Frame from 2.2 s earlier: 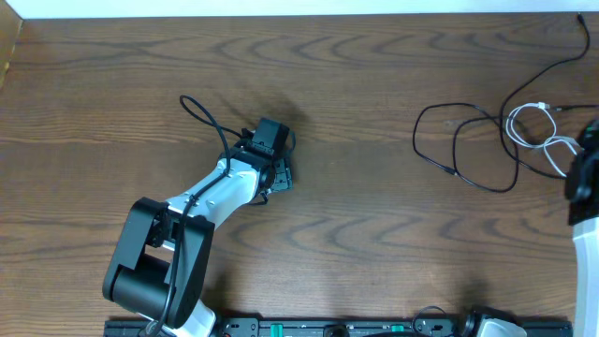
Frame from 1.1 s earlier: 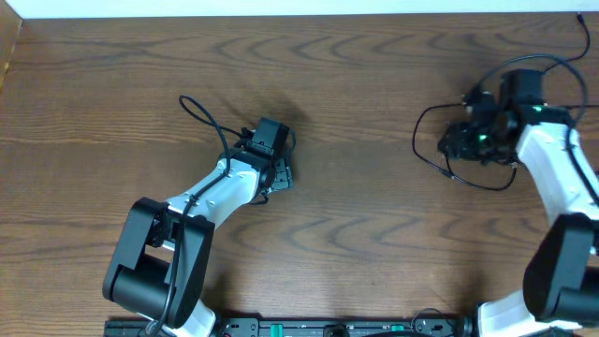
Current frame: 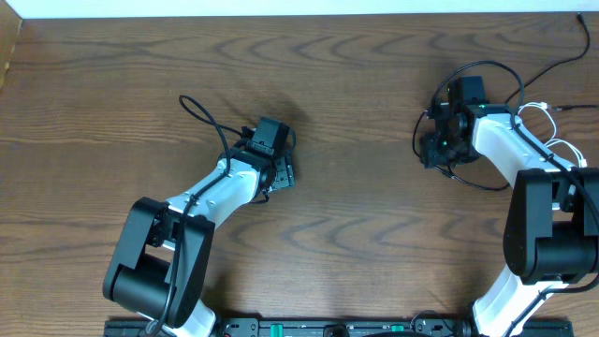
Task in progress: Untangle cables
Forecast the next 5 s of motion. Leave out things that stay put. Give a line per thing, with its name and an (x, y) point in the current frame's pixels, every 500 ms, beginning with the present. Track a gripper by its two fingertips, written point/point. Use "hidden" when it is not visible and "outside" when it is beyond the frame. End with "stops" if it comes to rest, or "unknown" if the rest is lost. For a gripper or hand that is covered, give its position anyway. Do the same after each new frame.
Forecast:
coiled black cable: (468, 147) (468, 147) (460, 148) (453, 148) (456, 154) (460, 161) stops
robot's left gripper: (251, 179)/(283, 174) (251, 179)/(283, 174) (251, 178)/(283, 174) (251, 179)/(283, 174) (251, 179)/(283, 174) (250, 179)/(283, 175) (250, 180)/(283, 175) (247, 184)/(282, 179) (249, 189)/(285, 186) (249, 188)/(285, 186) (255, 186)/(290, 183)
robot's right gripper: (424, 159)/(447, 156) (423, 157)/(454, 155) (413, 162)/(433, 162) (409, 168)/(424, 166) (421, 170)/(421, 170) (427, 132)/(427, 132) outside (561, 149)/(569, 155) (517, 162)/(535, 173) (492, 130)/(512, 135) (483, 138)/(498, 140)

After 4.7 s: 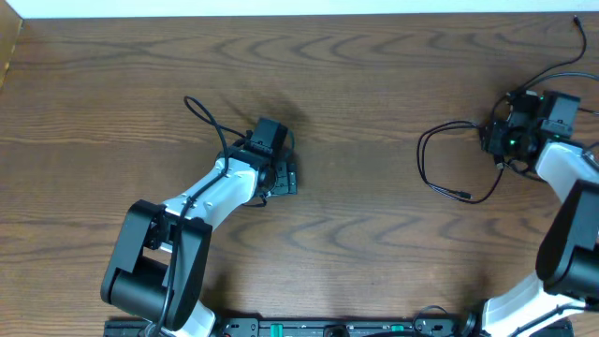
coiled black cable: (460, 161) (459, 161) (481, 145) (504, 143) (510, 150) stops
robot's left gripper: (253, 186)/(288, 183) (255, 185)/(291, 183) (255, 187)/(291, 185) (256, 188)/(291, 185) (256, 188)/(291, 185) (254, 166)/(295, 170) (201, 172)/(250, 171) (176, 191)/(231, 189) (160, 198)/(218, 196) stops
robot's right gripper: (483, 131)/(503, 134) (491, 141)/(491, 141) (541, 117)/(541, 117) outside (559, 109)/(590, 123) (454, 128)/(494, 135) (439, 158)/(487, 157) (449, 152)/(501, 150) (487, 164)/(556, 162) (479, 211)/(544, 210) (475, 232)/(538, 230)

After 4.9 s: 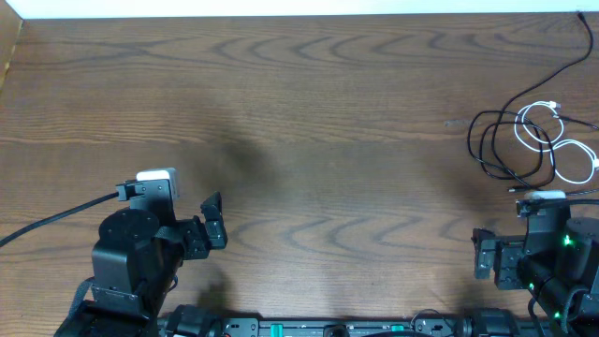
robot's left gripper: (159, 198)/(217, 196) (159, 199)/(217, 196) (159, 199)/(217, 196) (159, 198)/(217, 196) (159, 198)/(217, 196) (159, 198)/(217, 196) (159, 198)/(217, 196) (155, 206)/(214, 202) (156, 214)/(209, 205) (159, 187)/(209, 179) (176, 190)/(226, 189)
robot's right gripper: (475, 232)/(538, 230) (482, 227)/(546, 227) (467, 198)/(528, 195) (461, 181)/(522, 175) (453, 181)/(510, 176) (445, 190)/(498, 185) stops

